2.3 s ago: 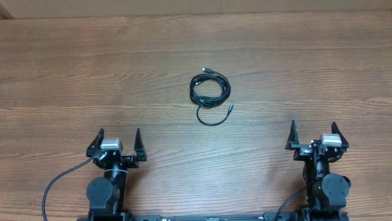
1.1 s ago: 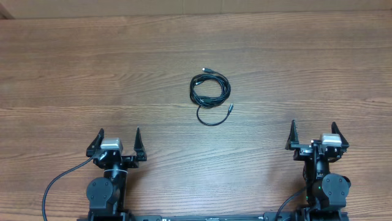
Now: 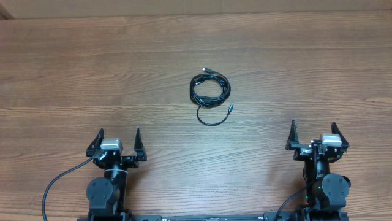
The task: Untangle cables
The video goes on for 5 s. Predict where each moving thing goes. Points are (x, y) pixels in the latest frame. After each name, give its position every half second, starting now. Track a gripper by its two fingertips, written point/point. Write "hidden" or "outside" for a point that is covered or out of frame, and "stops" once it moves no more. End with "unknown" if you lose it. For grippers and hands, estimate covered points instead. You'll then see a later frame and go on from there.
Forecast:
robot's left gripper: (104, 129)/(137, 129) (101, 130)/(135, 128) (111, 120)/(147, 128) (88, 140)/(134, 152) (107, 102)/(151, 129) (155, 138)/(179, 196) (165, 154)/(181, 219) (119, 122)/(155, 141) (101, 126)/(139, 129) (146, 117)/(172, 120) (193, 101)/(211, 106)
robot's right gripper: (294, 122)/(331, 122) (294, 122)/(331, 123) (288, 120)/(326, 114) (311, 137)/(364, 123) (305, 180)/(358, 149) outside/(312, 179) outside/(313, 179) (295, 173)/(332, 141) (293, 164)/(328, 138) (291, 166)/(325, 140) (287, 173)/(318, 143)

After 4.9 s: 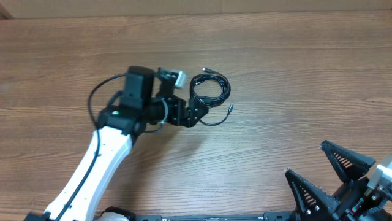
short black cable: (211, 95) (211, 95) (211, 95) (211, 95) (211, 95) (211, 95) (206, 87) (200, 80) (194, 75) (193, 83) (206, 109)
black cable with silver plug: (210, 90) (210, 90) (210, 90) (210, 90) (210, 90) (210, 90) (207, 80) (204, 70) (200, 64) (199, 71) (212, 98)
long black cable: (210, 90) (210, 90) (210, 90) (210, 90) (210, 90) (210, 90) (207, 79) (203, 69) (199, 63) (198, 70) (212, 96)
robot's left gripper: (187, 103)/(208, 109) (193, 91)/(209, 93) (193, 88)/(210, 88) (196, 82)/(214, 82) (189, 75)/(211, 81) (184, 80)/(205, 85) (196, 89)/(197, 89) (200, 67)/(200, 67) (190, 48)/(190, 48) (185, 63)/(185, 63) (205, 81)/(205, 81)
robot's right gripper: (287, 171)/(320, 142) (282, 181)/(310, 148) (277, 197)/(302, 153) (275, 200)/(300, 155) (274, 200)/(299, 156) (274, 200)/(299, 156) (276, 193)/(303, 153) (289, 145)/(324, 127) (277, 122)/(307, 112) (251, 93)/(266, 95) (212, 113)/(226, 104)

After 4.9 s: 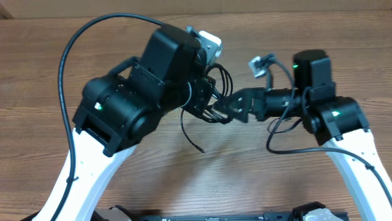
short black cable: (208, 109) (199, 107) (194, 104) (192, 101) (192, 98) (191, 96) (191, 99) (197, 91) (199, 85) (200, 87) (211, 82)
black cable with silver plug: (214, 98) (204, 96) (198, 93) (195, 89) (194, 87) (194, 85) (196, 89) (200, 79) (201, 70) (198, 72) (201, 73)
long black cable: (214, 97) (204, 94) (198, 91) (194, 88) (194, 85) (194, 83) (195, 87) (199, 78) (201, 68) (198, 70) (201, 72)
robot's left gripper: (204, 80)/(205, 80) (193, 82)/(193, 82) (189, 83)/(189, 83) (181, 72)/(181, 73) (185, 73)/(186, 73) (188, 70)/(188, 70) (187, 70)/(187, 70) (178, 59)/(179, 59) (195, 45)/(195, 45) (187, 50)/(187, 50) (168, 70)/(168, 70)
robot's right gripper: (217, 108)/(229, 102) (210, 124)/(220, 104) (211, 122)/(218, 103) (209, 124)/(216, 105) (208, 116)/(211, 108) (212, 110)/(212, 110) (208, 119)/(218, 96) (206, 122)/(212, 96) (205, 119)/(208, 101) (212, 101)/(212, 101) (227, 89)/(227, 89)

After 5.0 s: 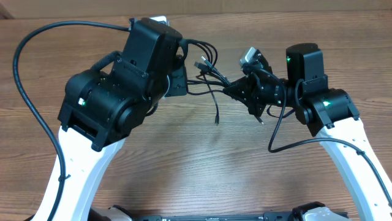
short black cable: (211, 82) (216, 86) (222, 90) (221, 87) (222, 80) (207, 82) (197, 81) (200, 79) (197, 85) (199, 90) (202, 91)
black cable with silver plug: (202, 73) (203, 81) (206, 90) (197, 89) (188, 83) (179, 88) (185, 86) (194, 80) (194, 82) (196, 85) (198, 87)
long black cable: (202, 71) (204, 79) (207, 88) (200, 87) (191, 81) (184, 84) (189, 83) (196, 79) (195, 82) (197, 85) (199, 87)
robot's left gripper: (170, 69)/(170, 69) (142, 75)/(142, 74) (156, 77)/(156, 77) (151, 78)/(151, 77) (130, 75)/(130, 75) (129, 76)/(129, 76) (164, 70)/(164, 70) (176, 54)/(176, 54) (185, 58)/(185, 58) (195, 60)/(195, 60) (203, 65)/(203, 65)
robot's right gripper: (227, 89)/(227, 89) (235, 86)/(235, 86) (251, 89)/(251, 89) (255, 86)/(256, 86) (279, 81)/(279, 81) (305, 70)/(342, 63) (269, 84)/(302, 69) (236, 101)/(256, 80) (223, 113)/(233, 85) (208, 116)/(213, 89) (206, 102)/(208, 94)

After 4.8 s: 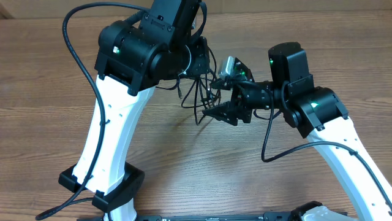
short black cable: (202, 91) (203, 91) (208, 93) (226, 99) (238, 106) (243, 108) stops
black cable with silver plug: (198, 87) (198, 87) (185, 107) (171, 126) stops
long black cable: (199, 87) (199, 87) (188, 98) (177, 108) stops
robot's left gripper: (201, 64)/(201, 64) (206, 66)/(206, 66) (181, 65)/(220, 61) (181, 64)/(221, 63) (166, 56)/(207, 56) (157, 53)/(195, 56) (139, 80)/(171, 79) (128, 110)/(160, 103) (132, 126)/(161, 116) (136, 126)/(165, 116) (137, 125)/(167, 115)
robot's right gripper: (205, 111)/(210, 87) (207, 98)/(207, 98) (212, 91)/(212, 91) (259, 61)/(259, 61) (258, 76)/(279, 60) (261, 79)/(288, 80) (236, 84)/(265, 90) (235, 97)/(260, 111) (225, 101)/(248, 121) (221, 101)/(240, 120) (215, 101)/(231, 120)

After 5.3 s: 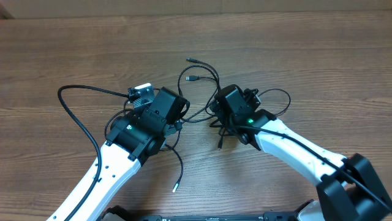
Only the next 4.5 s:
short black cable: (242, 106) (239, 102) (252, 89) (296, 70) (342, 87) (383, 114) (391, 121) (382, 117) hidden (375, 106)
black cable with silver plug: (170, 125) (170, 125) (173, 125) (178, 125) stops
long black cable: (177, 106) (177, 106) (180, 105) (186, 105) stops
robot's left gripper: (137, 125)/(167, 114) (137, 124)/(167, 114) (137, 123)/(168, 113) (138, 123)/(169, 113) (141, 123)/(172, 113) (146, 126)/(177, 116) (149, 127)/(179, 118) (153, 123)/(184, 116) (157, 119)/(188, 114) (155, 117)/(186, 113)
robot's right gripper: (216, 104)/(228, 118) (218, 96)/(218, 96) (257, 48)/(257, 48) (328, 10)/(328, 10) outside outside outside outside (310, 25)/(331, 30) (254, 59)/(282, 58)

